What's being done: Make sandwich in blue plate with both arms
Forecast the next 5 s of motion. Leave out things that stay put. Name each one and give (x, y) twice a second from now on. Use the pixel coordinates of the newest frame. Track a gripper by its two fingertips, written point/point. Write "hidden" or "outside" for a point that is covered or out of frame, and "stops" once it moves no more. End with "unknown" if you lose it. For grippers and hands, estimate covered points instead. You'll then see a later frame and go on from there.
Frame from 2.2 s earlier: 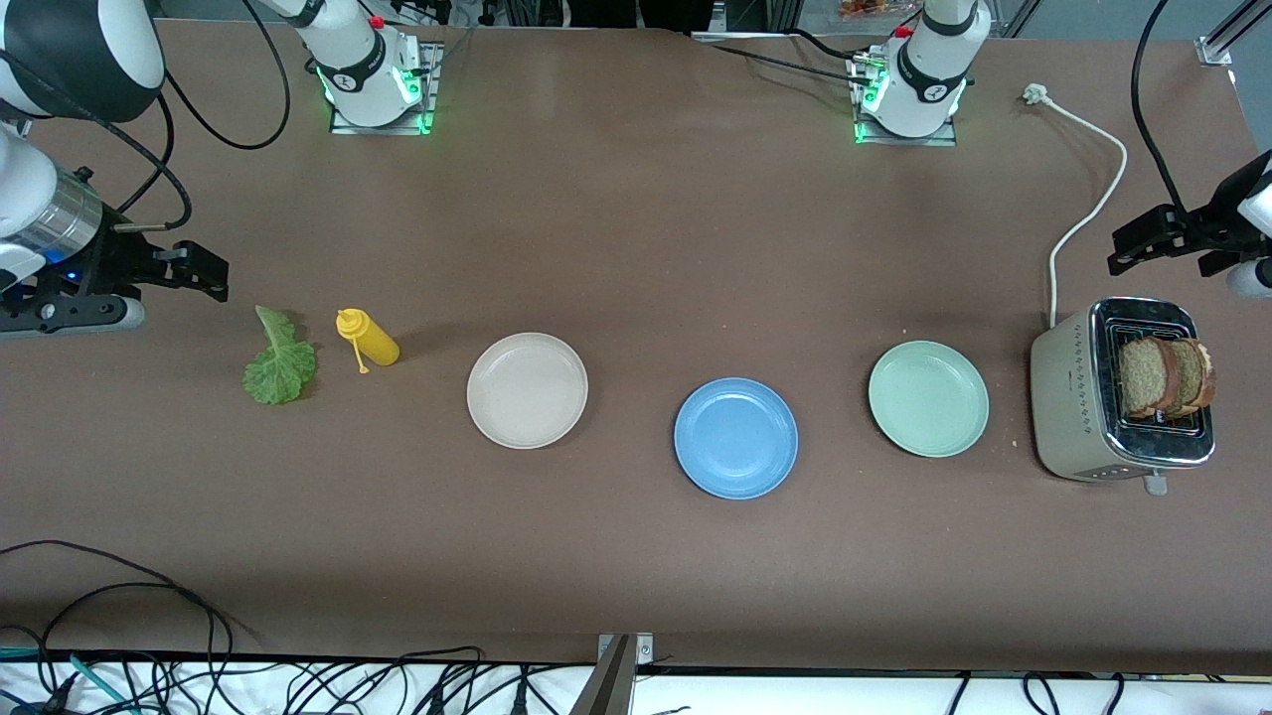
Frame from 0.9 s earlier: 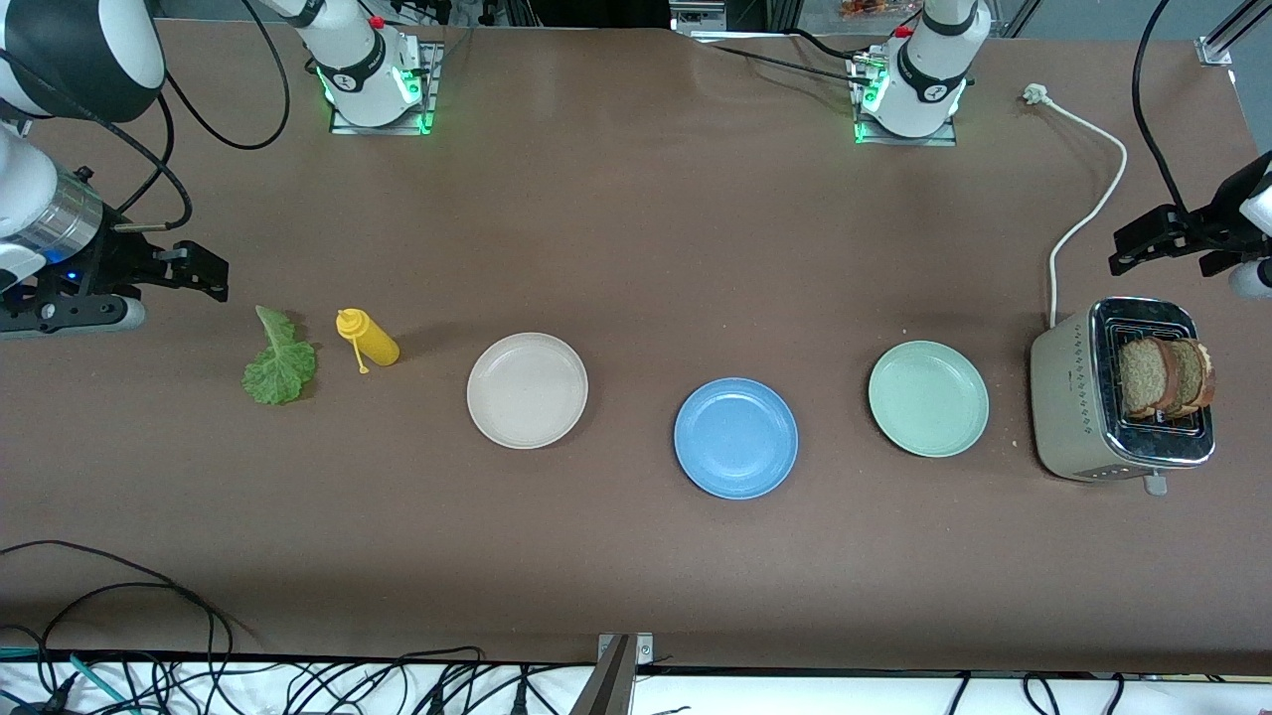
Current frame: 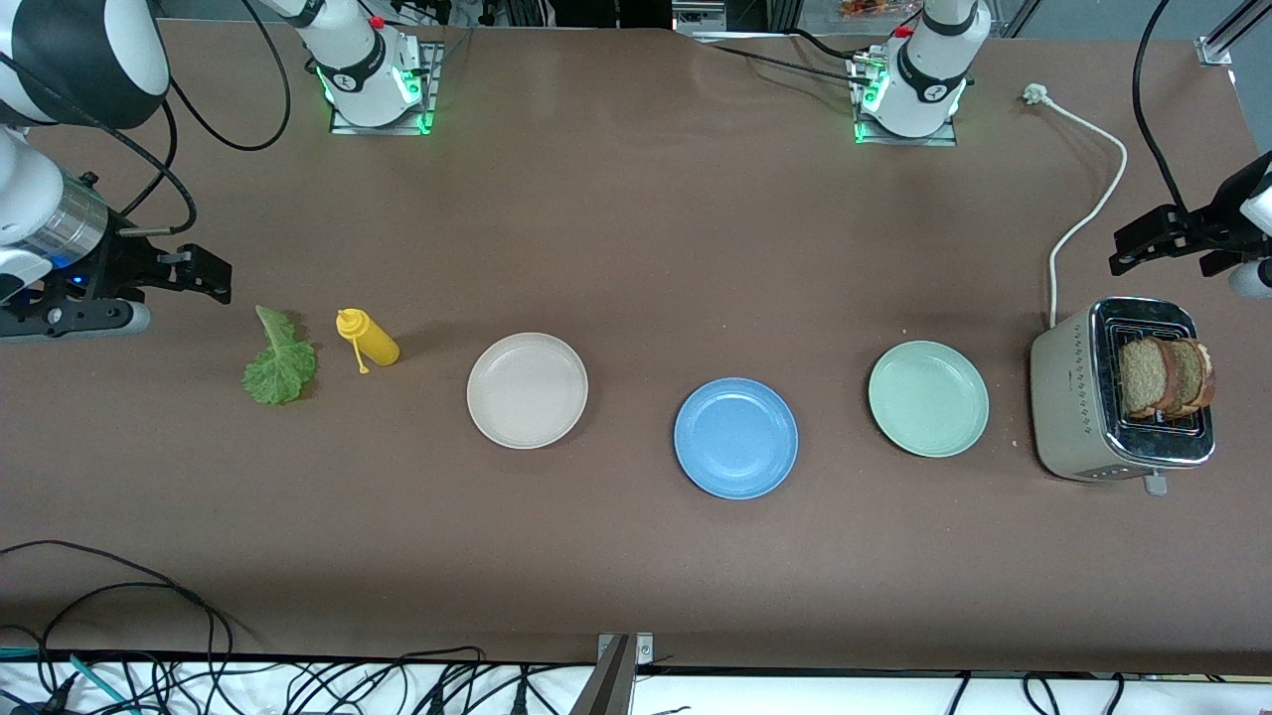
robot's left gripper: (1115, 267)/(1199, 268) (1116, 267)/(1200, 268) (1119, 267)/(1203, 267) (1136, 268)/(1219, 266) (1135, 271)/(1218, 269) (1141, 284)/(1222, 281) (1136, 292)/(1215, 288) (1130, 302)/(1206, 297) (1127, 314)/(1199, 307) (1130, 330)/(1200, 322) (1121, 354)/(1189, 346)

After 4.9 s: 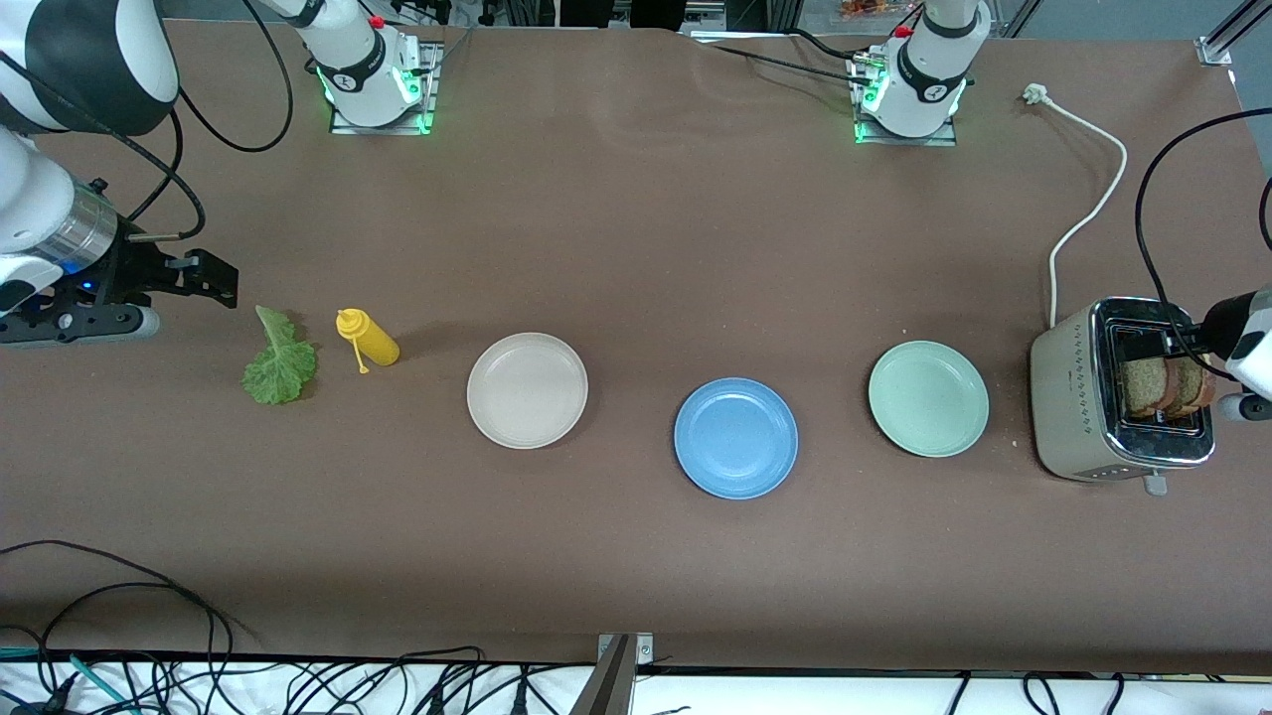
slice of bread: (1139, 379) (1139, 379) (1139, 379) (1139, 379) (1137, 379) (1135, 378) (1144, 364) (1155, 346) (1145, 338) (1115, 339) (1061, 344)
robot's left gripper: (1123, 352)/(1191, 344) (1116, 372)/(1181, 366) (1126, 374)/(1191, 372) (1124, 375)/(1183, 373) (1137, 374)/(1169, 374) (1149, 374)/(1155, 374) (1153, 368)/(1158, 368) (1184, 339)/(1190, 339) (1203, 317)/(1210, 317) (1177, 322)/(1184, 322) (1102, 327)/(1108, 327)

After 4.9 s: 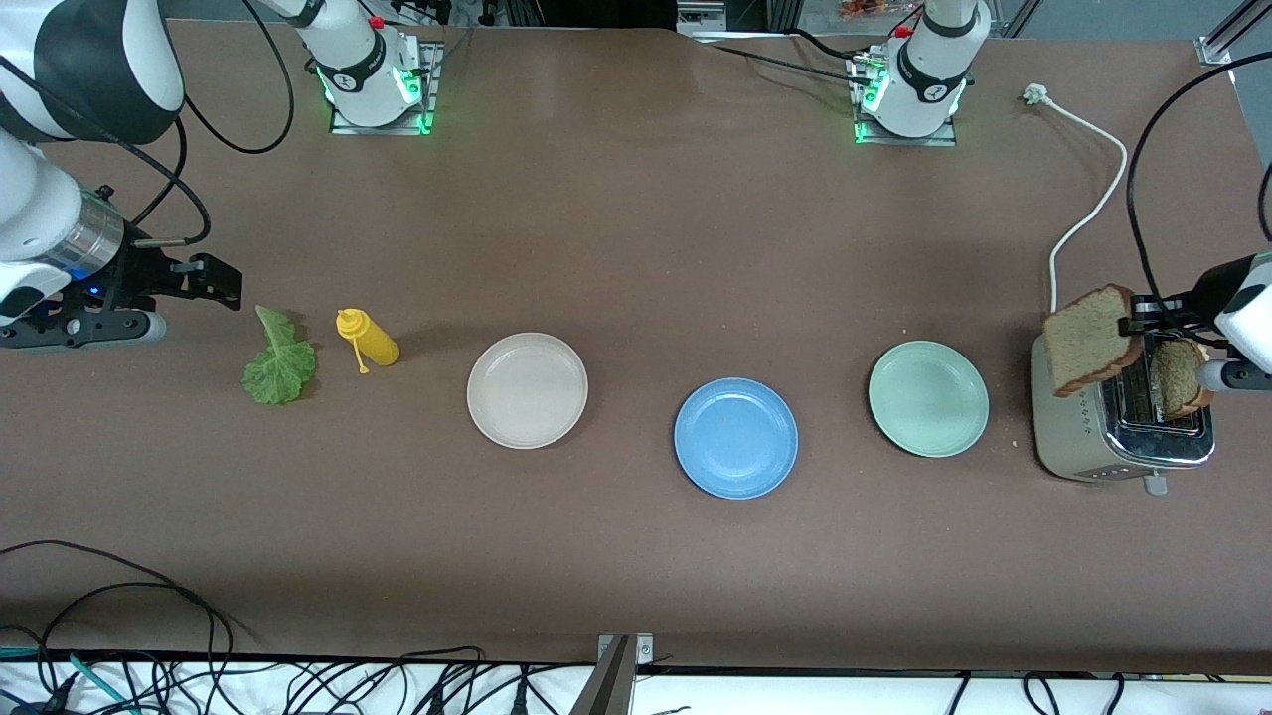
slice of bread: (1093, 340) (983, 356) (874, 372) (765, 387) (749, 400) (733, 412) (718, 417) (736, 433) stops
robot's left gripper: (1126, 326)/(1132, 327) (1023, 329)/(1028, 330) (902, 352)/(907, 353) (786, 380)/(790, 380) (752, 392)/(756, 392) (752, 405)/(756, 405) (737, 411)/(741, 411) (762, 431)/(778, 432) (790, 445)/(827, 461) (845, 432)/(883, 449) (967, 387)/(1008, 408)
robot's right gripper: (155, 309)/(233, 303) (156, 309)/(234, 304) (158, 310)/(235, 305) (159, 311)/(237, 305) (160, 311)/(237, 306) (164, 311)/(241, 305) (167, 311)/(244, 305) (174, 321)/(249, 314) (185, 338)/(253, 326) (216, 343)/(274, 326) (228, 341)/(279, 322)

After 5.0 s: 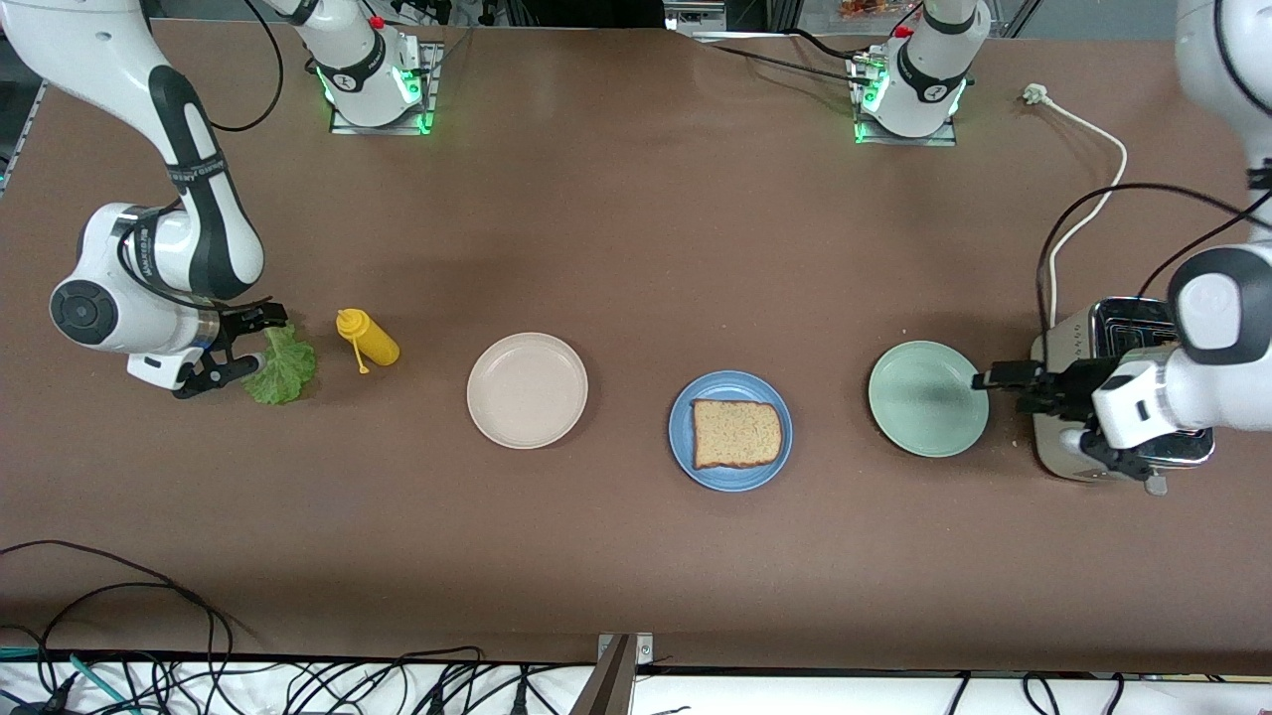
green lettuce leaf: (278, 362) (279, 365) (280, 368) (267, 371) (247, 373) (408, 364) (568, 355) (670, 361) (740, 376) (750, 393) (743, 410)
robot's left gripper: (975, 382)/(1017, 404) (1013, 320)/(1072, 336) (1024, 274)/(1097, 286) (1057, 239)/(1138, 248) (1069, 239)/(1152, 243) (1065, 256)/(1147, 253) (1066, 259)/(1146, 250) (1092, 262)/(1172, 247) (1105, 261)/(1184, 245) (1106, 260)/(1186, 246) (1115, 259)/(1197, 247)
robot's right gripper: (229, 340)/(279, 321) (243, 333)/(288, 316) (271, 325)/(279, 322) (263, 330)/(265, 329) (225, 322)/(228, 321) (318, 324)/(320, 322) (522, 316)/(524, 313) (666, 322)/(667, 320) (710, 365)/(711, 363) (696, 406)/(697, 404) (701, 419)/(701, 418)

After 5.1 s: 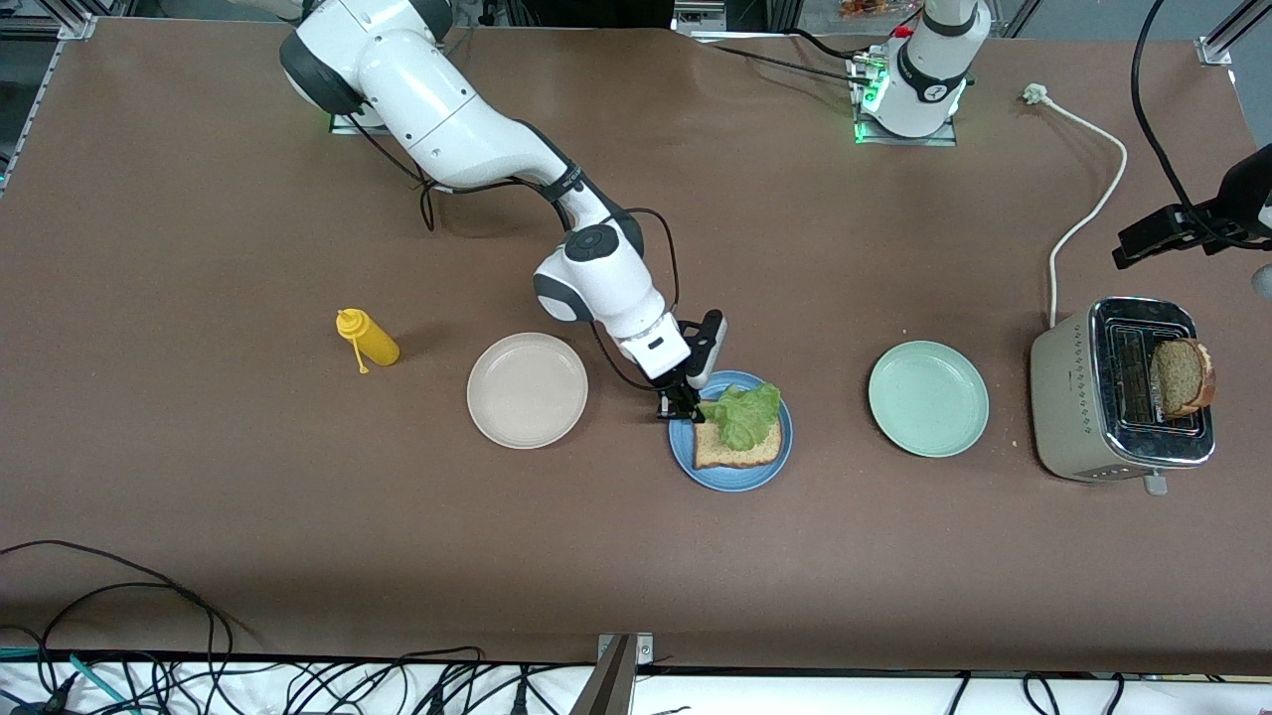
robot's right gripper: (700, 421)/(701, 419) (696, 429)/(696, 428) (690, 441)/(700, 415) (679, 453)/(700, 409) (635, 451)/(664, 405) (532, 390)/(576, 341) (350, 345)/(413, 306) (222, 331)/(293, 306) (205, 347)/(259, 309) (248, 353)/(273, 298) (292, 348)/(296, 291)

